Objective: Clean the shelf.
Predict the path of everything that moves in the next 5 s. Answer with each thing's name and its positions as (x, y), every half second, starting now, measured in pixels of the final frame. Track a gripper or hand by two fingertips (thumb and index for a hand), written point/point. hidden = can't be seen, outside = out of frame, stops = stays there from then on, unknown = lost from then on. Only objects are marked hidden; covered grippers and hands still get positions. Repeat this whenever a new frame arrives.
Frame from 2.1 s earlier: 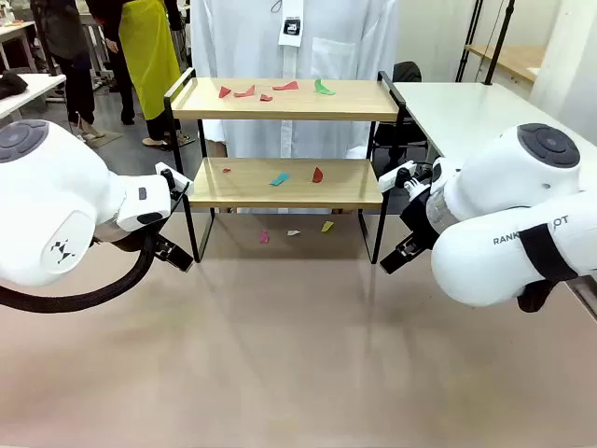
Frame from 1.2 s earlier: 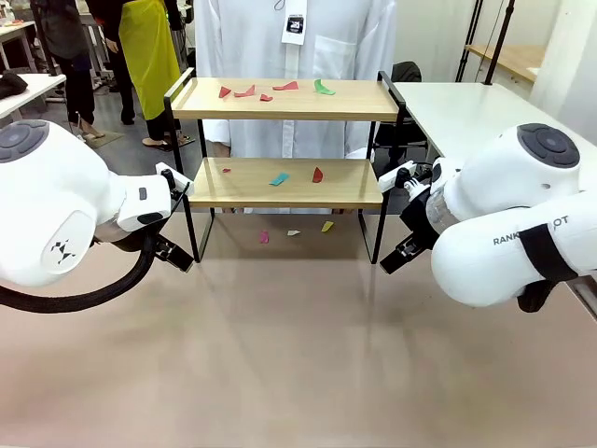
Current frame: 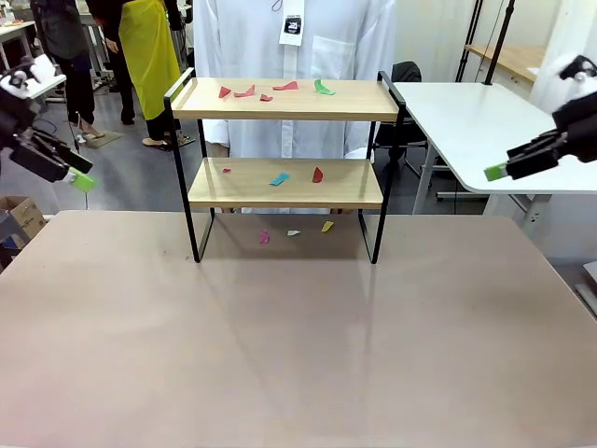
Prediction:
hand on the left: (233, 199)/(229, 211) (233, 199)/(229, 211) (233, 199)/(229, 211) (233, 199)/(229, 211) (234, 199)/(229, 211) (234, 199)/(230, 211) (235, 199)/(230, 211) (235, 199)/(230, 211) (234, 199)/(230, 211) (218, 186)/(212, 197) (159, 135)/(147, 142)
robot's left gripper: (90, 188)/(90, 169) (77, 198)/(80, 183) (80, 195)/(83, 180) (52, 183)/(62, 167) (46, 178)/(59, 156) (46, 179)/(60, 157) (49, 181)/(64, 158) (51, 182)/(65, 158) (42, 167)/(57, 141) stops
robot's right gripper: (510, 158)/(488, 173) (522, 169)/(509, 186) (520, 168)/(505, 183) (546, 145)/(536, 158) (546, 154)/(538, 170) (545, 144)/(539, 159) (540, 145)/(536, 161) (532, 150)/(529, 166) stops

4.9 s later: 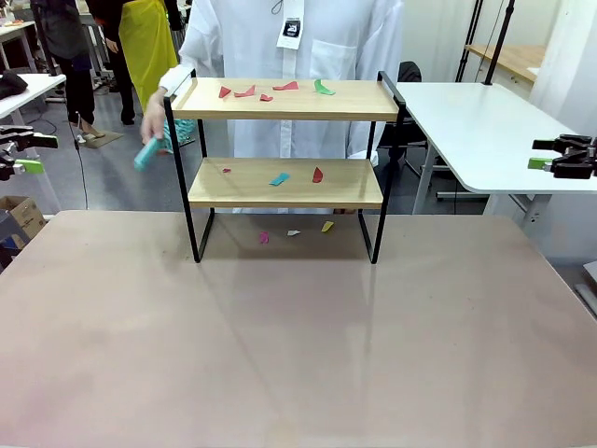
teal microfiber duster: (170, 135) (167, 125) (164, 114) (163, 110) (156, 110) (151, 110) stops
hand on the left: (160, 136)/(147, 143) (155, 129)/(146, 140) (151, 123)/(144, 137) (149, 119)/(143, 136) (142, 119)/(137, 135) (133, 121)/(129, 136) (128, 121)/(124, 137) (128, 122)/(124, 138) (130, 124)/(126, 139) stops
hand on the right: (342, 200)/(340, 213) (350, 200)/(346, 213) (357, 200)/(353, 213) (360, 197)/(357, 211) (355, 199)/(351, 212) (346, 200)/(343, 213) (340, 200)/(337, 213) stops
robot's left gripper: (43, 168)/(57, 143) (43, 168)/(57, 143) (43, 168)/(57, 143) (43, 168)/(57, 143) (29, 146)/(43, 122) outside outside (64, 104)/(33, 88) (54, 94)/(24, 78) (102, 122)/(64, 106) (123, 144)/(83, 131)

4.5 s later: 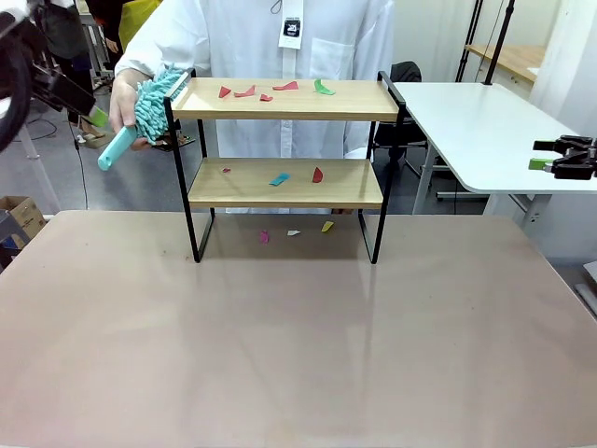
teal microfiber duster: (149, 112) (149, 113) (149, 114) (149, 115) (149, 117) (142, 117) (145, 121) (138, 119) (76, 112) (65, 179) (54, 253)
hand on the left: (130, 125)/(126, 140) (130, 127)/(126, 141) (130, 128)/(127, 142) (130, 130)/(127, 144) (132, 130)/(128, 146) (104, 108)/(122, 147) (209, 180)/(209, 197) (231, 196)/(229, 209) stops
robot's left gripper: (102, 122)/(64, 106) (123, 144)/(83, 131) (134, 155)/(94, 144) (126, 159)/(107, 154) (118, 162)/(109, 159) (109, 158)/(103, 157) (112, 161)/(106, 159) (103, 159)/(96, 157) outside outside outside

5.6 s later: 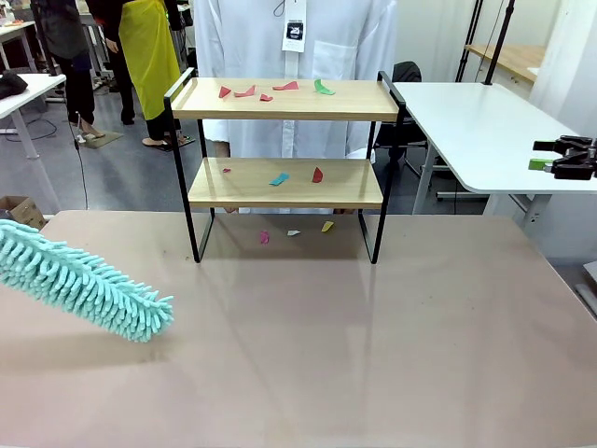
teal microfiber duster: (52, 268) (52, 268) (52, 268) (52, 268) (52, 268) (83, 264) (157, 249) (218, 233) (255, 223) (287, 210) (310, 193)
hand on the right: (340, 200)/(337, 213) (307, 171)/(301, 184) (264, 147)/(254, 155) (264, 156)/(255, 165) (264, 156)/(255, 165) (264, 156)/(255, 165) (277, 148)/(273, 156) (321, 165)/(322, 175) outside outside (338, 200)/(336, 213)
robot's left gripper: outside outside outside outside outside outside outside/(3, 222) (84, 245)/(84, 238) (99, 249)/(99, 242) (190, 247)/(185, 242) (243, 237)/(236, 234)

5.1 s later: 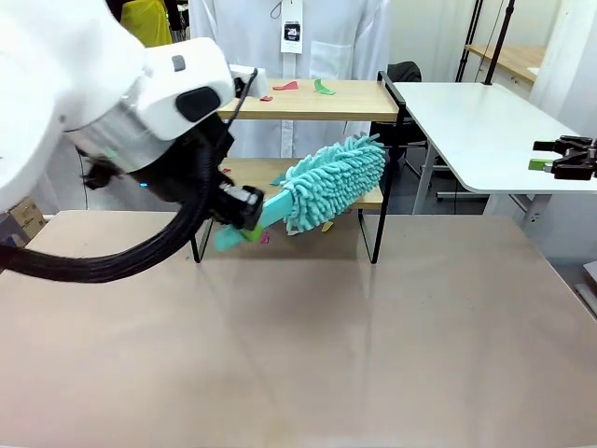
teal microfiber duster: (314, 189) (337, 179) (349, 174) (355, 175) (356, 181) (344, 182) (295, 181) (219, 175) (203, 168) (201, 160) (236, 166)
blue paper scrap: (279, 179) hidden hidden (279, 179) hidden hidden hidden hidden hidden (178, 253) (178, 253)
tiny red paper scrap: (227, 171) hidden hidden hidden hidden hidden hidden hidden hidden (182, 226) hidden
robot's left gripper: (256, 233)/(249, 231) (306, 223)/(298, 223) (337, 213)/(329, 213) (347, 217)/(340, 217) (351, 232)/(343, 233) (342, 234)/(335, 234) (289, 235)/(281, 236) (208, 230)/(200, 229) (171, 204)/(163, 201) (174, 203)/(166, 201) (200, 207)/(193, 205)

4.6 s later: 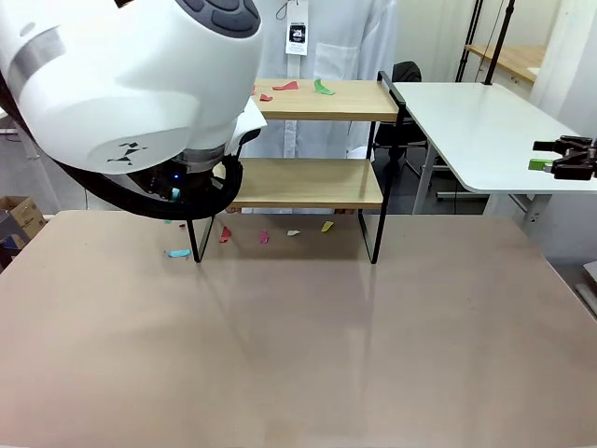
teal microfiber duster: (201, 159) (244, 168) (278, 189) (226, 222) (175, 255) (134, 282) stops
hand on the right: (340, 200)/(338, 213) (340, 200)/(338, 213) (340, 200)/(338, 213) (340, 200)/(338, 213) (340, 200)/(338, 213) (340, 200)/(338, 213) (340, 200)/(338, 213) (334, 184)/(332, 197) (300, 106)/(299, 115) (257, 46)/(246, 46) (253, 57)/(241, 59)
robot's left gripper: (176, 205)/(168, 202) (202, 210)/(195, 208) (206, 229)/(201, 226) (110, 251)/(109, 246) (1, 259)/(5, 253) outside stops

